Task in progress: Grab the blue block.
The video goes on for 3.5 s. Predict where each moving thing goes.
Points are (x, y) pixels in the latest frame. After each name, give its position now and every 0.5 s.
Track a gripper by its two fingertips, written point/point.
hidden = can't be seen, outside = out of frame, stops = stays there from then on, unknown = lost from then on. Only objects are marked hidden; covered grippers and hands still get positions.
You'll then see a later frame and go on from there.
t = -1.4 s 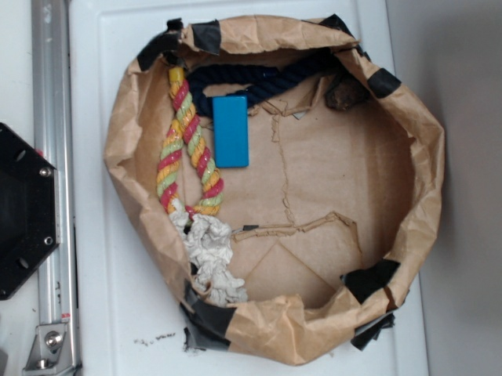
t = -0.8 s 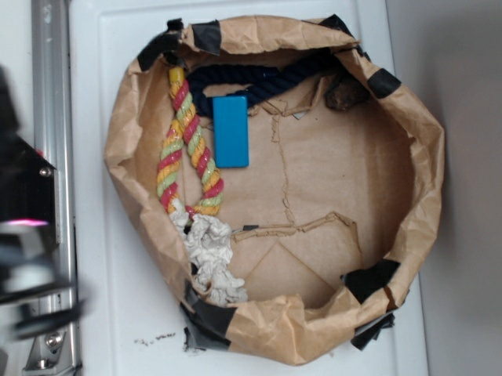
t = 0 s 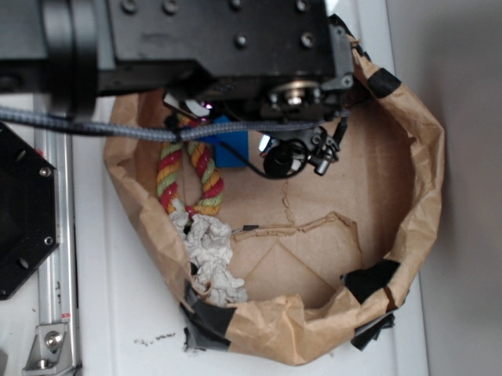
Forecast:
blue rectangular block: (231, 132) (231, 132) (231, 132) (231, 132) (231, 132) (236, 139) (233, 142) (286, 131)
robot's right gripper: (210, 118)/(285, 161) (209, 118)/(285, 159) (196, 130)/(268, 143) (188, 116)/(261, 131) (212, 96)/(277, 122) (223, 99)/(272, 120) (220, 102)/(268, 122) (284, 85)/(329, 124)

